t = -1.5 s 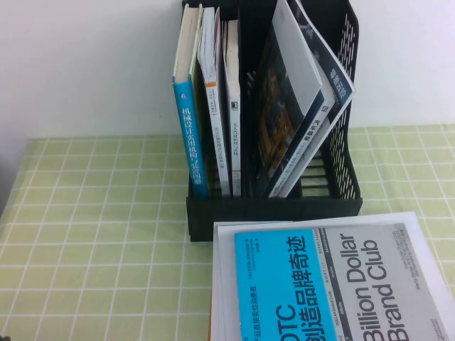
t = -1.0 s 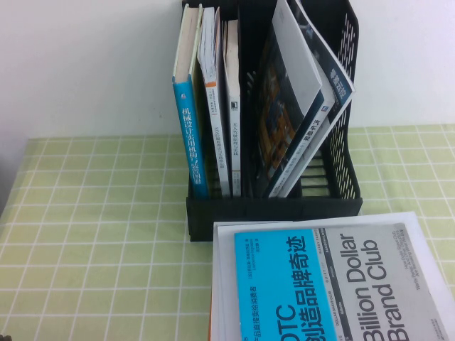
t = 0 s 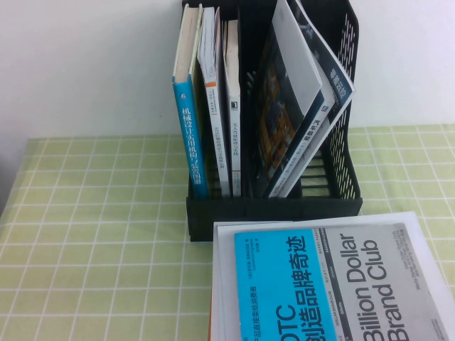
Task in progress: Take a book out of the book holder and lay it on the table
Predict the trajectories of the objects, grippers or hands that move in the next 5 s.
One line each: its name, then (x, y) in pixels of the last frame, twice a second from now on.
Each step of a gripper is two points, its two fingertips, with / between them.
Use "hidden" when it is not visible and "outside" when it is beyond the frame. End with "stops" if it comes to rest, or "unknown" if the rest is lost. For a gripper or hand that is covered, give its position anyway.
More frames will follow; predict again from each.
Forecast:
white book with dark picture cover: (290, 105) (290, 105) (290, 105) (290, 105) (290, 105) (290, 105) (290, 105) (290, 105) (290, 105) (286, 104) (270, 100)
robot's left gripper: outside outside outside (45, 94)/(45, 94) (240, 68)/(240, 68) (369, 59)/(370, 59) (345, 66)/(345, 66) (340, 66)/(340, 66) (341, 65)/(341, 65) (341, 65)/(341, 65) (315, 56)/(315, 56)
robot's right gripper: outside outside outside outside outside (407, 160)/(407, 160) (378, 144)/(390, 137) (341, 111)/(359, 104) (336, 114)/(351, 107) (319, 102)/(325, 99) (328, 76)/(330, 75)

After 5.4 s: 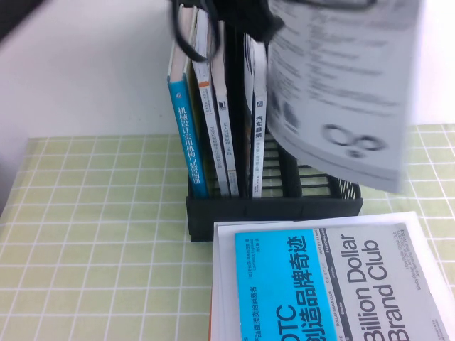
white magazine with portrait cover: (341, 67) (331, 146) (366, 224) (355, 252) (341, 259) (341, 249) (341, 238) (338, 217) (338, 174) (327, 197) (342, 243)
white book with dark picture cover: (256, 99) hidden (292, 106) stops
robot's left gripper: outside outside (25, 135)/(25, 135) outside outside outside outside outside (168, 324)/(168, 324) (276, 244)/(276, 244) (240, 152)/(240, 152)
robot's right gripper: outside outside (354, 167)/(354, 164) (289, 243)/(289, 240) (268, 318)/(268, 315) (279, 274)/(280, 271) (267, 222)/(268, 220) (298, 162)/(299, 160) (333, 123)/(335, 121) (297, 149)/(299, 147) (300, 211)/(301, 208)

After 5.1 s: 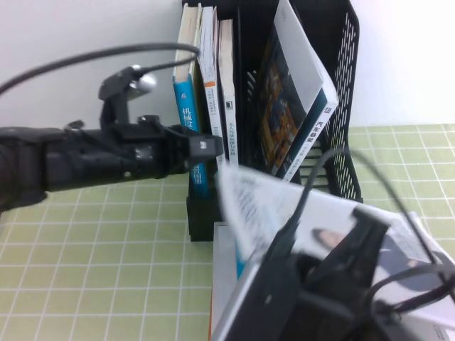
white magazine with portrait cover: (345, 252) (315, 286) (331, 277) (345, 281) (355, 290) (359, 293) stops
robot's left gripper: (233, 146)/(233, 146) (224, 144)/(224, 144) (210, 142)/(210, 142) (149, 162)/(149, 162) (69, 219)/(69, 219) outside outside (4, 340)/(4, 340) outside outside outside
robot's right gripper: (278, 246)/(280, 243) outside (263, 293)/(264, 291) outside/(292, 327) outside outside outside outside outside outside outside

